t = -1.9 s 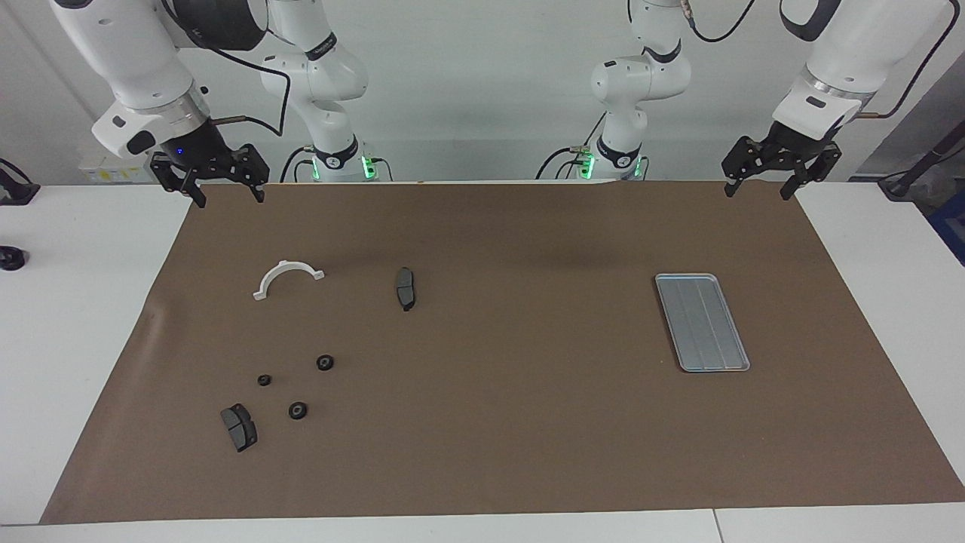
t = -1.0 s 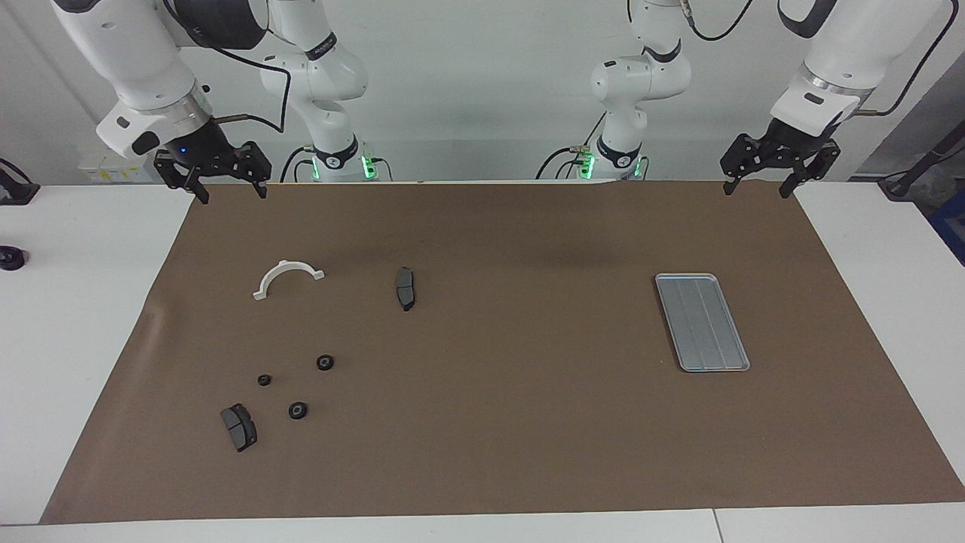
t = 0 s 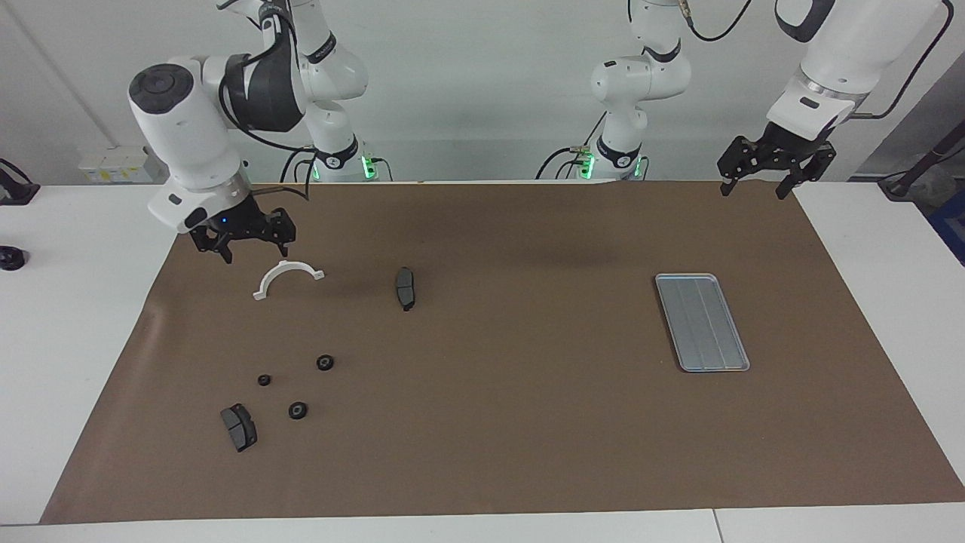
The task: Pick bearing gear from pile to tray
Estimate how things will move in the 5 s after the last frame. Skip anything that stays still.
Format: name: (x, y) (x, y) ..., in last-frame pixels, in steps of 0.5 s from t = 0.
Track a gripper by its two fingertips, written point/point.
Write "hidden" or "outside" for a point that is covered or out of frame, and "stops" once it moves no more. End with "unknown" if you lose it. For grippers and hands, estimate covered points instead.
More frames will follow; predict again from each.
robot's right gripper: (231, 258)/(282, 253) (225, 324)/(275, 319) (216, 362)/(266, 357) (221, 387)/(268, 384) (232, 386)/(272, 383) (240, 385)/(270, 384) (246, 382)/(272, 382) (249, 380)/(272, 381) (253, 380)/(269, 381) stops

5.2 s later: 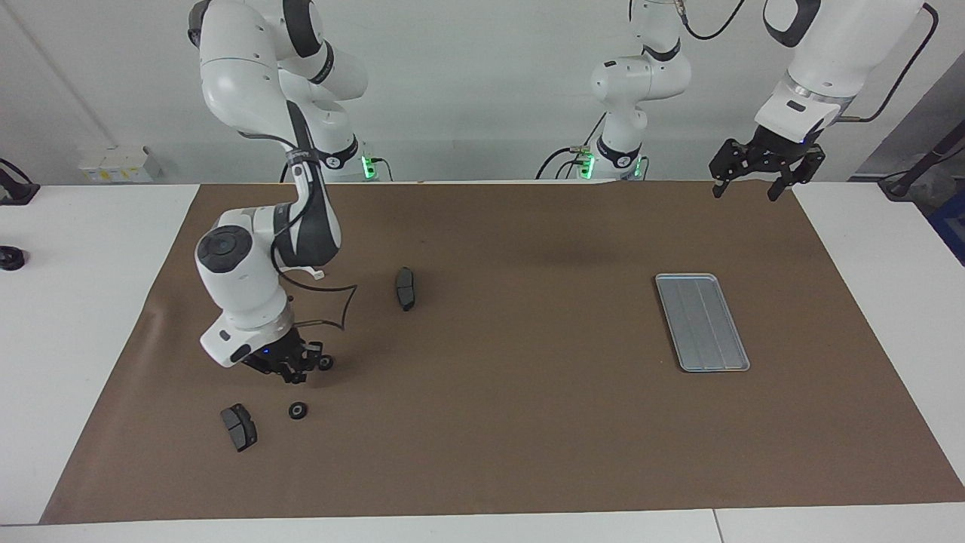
small black bearing gear: (296, 377) (407, 358) (476, 338) (542, 315) (551, 308) (559, 302) (559, 302) (559, 302) (559, 302) (562, 302) (611, 303)
robot's left gripper: (721, 194)/(772, 195) (708, 194)/(761, 198) (710, 210)/(763, 213) (705, 248)/(754, 250) (695, 280)/(739, 276) (653, 294)/(693, 286) (588, 304)/(621, 289) (558, 308)/(576, 299) (555, 308)/(569, 300) (554, 306)/(562, 302) (609, 305)/(618, 302)
robot's right gripper: (285, 379)/(297, 378) (402, 361)/(414, 359) (500, 333)/(511, 329) (543, 315)/(553, 310) (550, 299)/(566, 292) (529, 306)/(556, 297) (452, 346)/(482, 340) (344, 383)/(377, 379) (286, 405)/(320, 402) (272, 411)/(305, 408) (281, 410)/(312, 407)

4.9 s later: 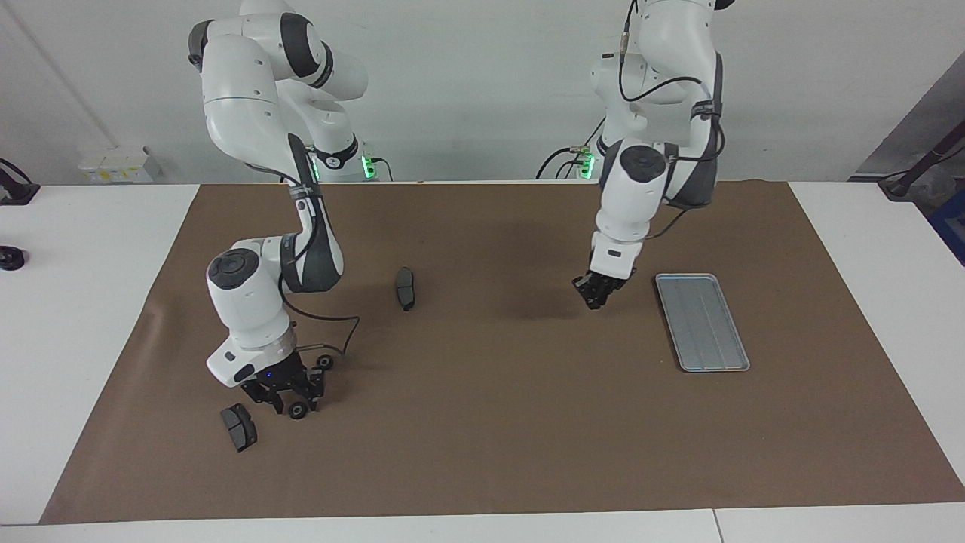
small black bearing gear: (594, 305) (684, 296) (707, 299) (701, 307) (699, 317) (702, 331) stops
black bearing gear: (299, 410) (299, 410) (333, 405) (396, 394) (464, 370) (537, 333) (571, 303) (571, 311) stops
robot's left gripper: (593, 307)/(601, 304) (697, 298)/(706, 295) (698, 299)/(707, 297) (687, 299)/(696, 297) (704, 327)/(714, 326) (700, 334)/(730, 332) (684, 301)/(725, 296) (627, 297)/(667, 288) (575, 312)/(612, 302) (561, 313)/(588, 304) (558, 312)/(581, 304)
robot's right gripper: (280, 410)/(311, 407) (289, 410)/(308, 408) (291, 410)/(308, 408) (358, 404)/(375, 400) (473, 373)/(488, 365) (552, 323)/(565, 315) (572, 299)/(584, 290) (553, 316)/(569, 306) (481, 361)/(501, 352) (376, 391)/(399, 385) (308, 392)/(333, 387)

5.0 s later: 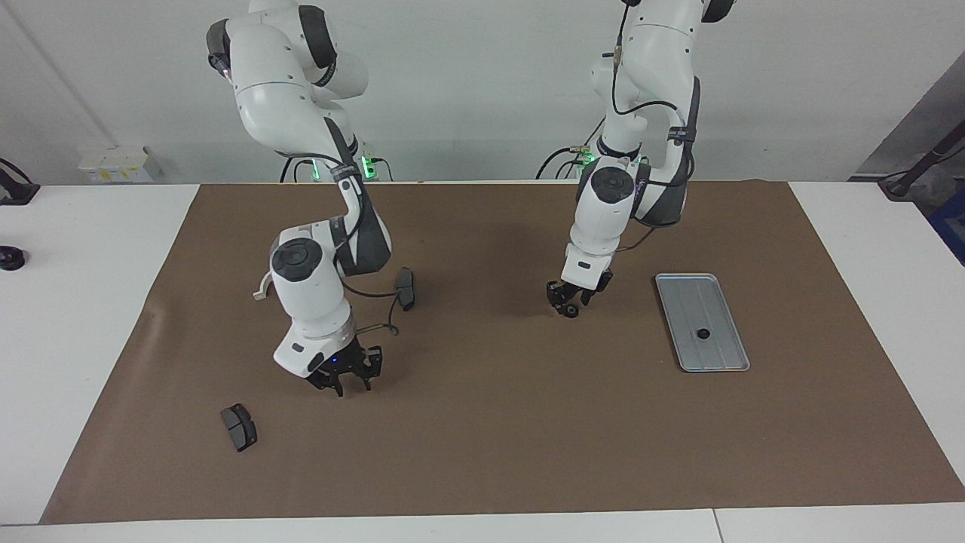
black bearing gear: (571, 311) (571, 311) (590, 310) (645, 305) (702, 295) (684, 292) stops
black bearing gear: hidden hidden (326, 362) (326, 362) (326, 362) (334, 361) (403, 361) (499, 347) (566, 331) (580, 327) (576, 341)
robot's left gripper: (558, 312)/(581, 305) (561, 317)/(583, 310) (570, 319)/(582, 315) (650, 308)/(665, 304) (704, 299)/(719, 296) (684, 294)/(697, 292) (676, 297)/(712, 292) (709, 287)/(751, 281) (699, 291)/(742, 284) (676, 312)/(717, 305) (617, 332)/(654, 321)
robot's right gripper: (307, 392)/(333, 387) (308, 382)/(333, 377) (309, 369)/(333, 364) (311, 366)/(334, 362) (314, 364)/(333, 360) (320, 363)/(336, 359) (413, 366)/(430, 360) (522, 340)/(538, 332) (567, 339)/(580, 330) (565, 329)/(583, 319) (519, 313)/(542, 303)

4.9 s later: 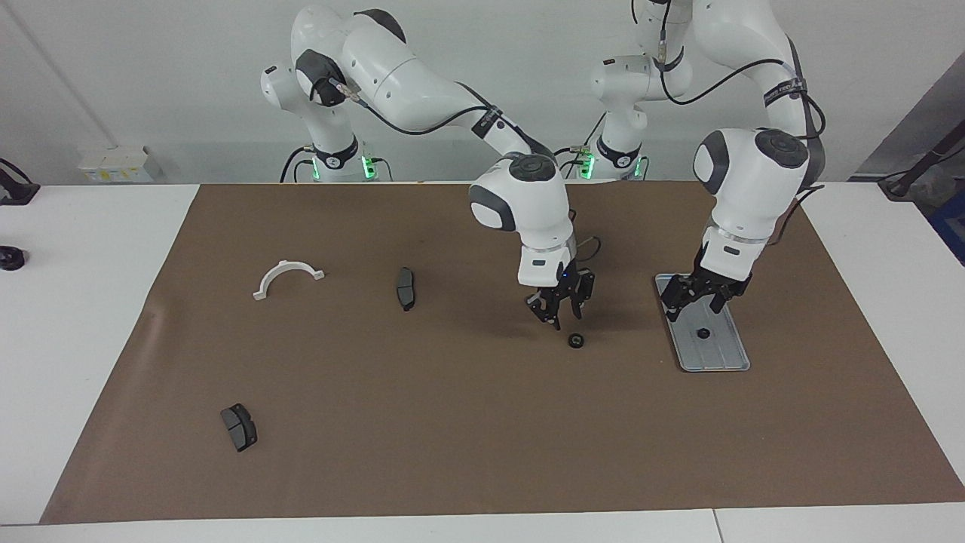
black bearing gear: (576, 341) (576, 341) (576, 341) (588, 339) (654, 325) (715, 302) (705, 293) stops
robot's left gripper: (633, 330)/(670, 320) (552, 345)/(587, 332) (564, 349)/(590, 338) (572, 348)/(585, 343) (656, 328)/(670, 324) (719, 305)/(733, 302) (705, 296)/(720, 293) (703, 298)/(743, 294) (697, 275)/(741, 274) (711, 223)/(761, 223) (725, 192)/(777, 191)
robot's right gripper: (528, 319)/(550, 309) (422, 274)/(448, 262) (293, 240)/(323, 231) (257, 240)/(286, 233) (243, 238)/(275, 231) (222, 241)/(275, 222) (185, 236)/(244, 221) (159, 192)/(219, 181) (167, 181)/(225, 170) (160, 176)/(217, 167) (151, 183)/(212, 175)

